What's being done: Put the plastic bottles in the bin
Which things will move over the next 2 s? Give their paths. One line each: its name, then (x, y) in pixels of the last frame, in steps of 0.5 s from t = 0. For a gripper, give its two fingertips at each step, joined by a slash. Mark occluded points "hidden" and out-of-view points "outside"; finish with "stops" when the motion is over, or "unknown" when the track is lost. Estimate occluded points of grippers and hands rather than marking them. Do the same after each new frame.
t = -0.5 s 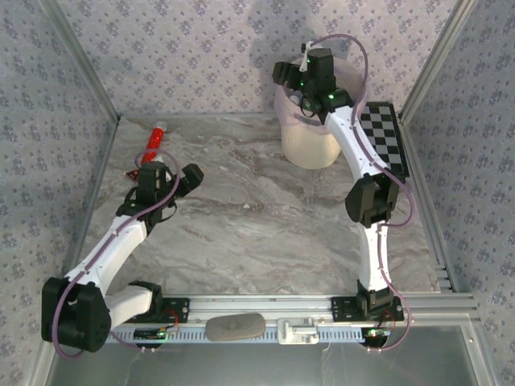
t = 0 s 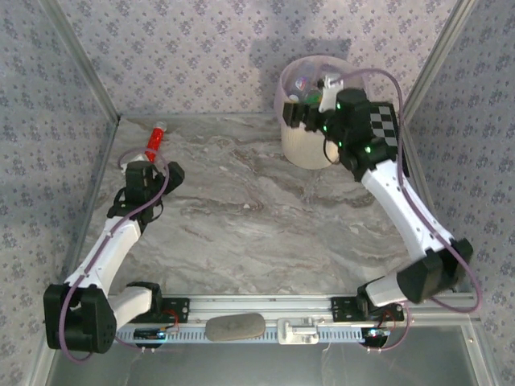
robot's left gripper: (149, 182)/(172, 165) (135, 191)/(161, 176) (130, 189)/(157, 179) (137, 191)/(165, 185) (138, 185)/(166, 180)
robot's right gripper: (289, 103)/(319, 99) (327, 185)/(356, 185) (349, 183)/(377, 186) stops

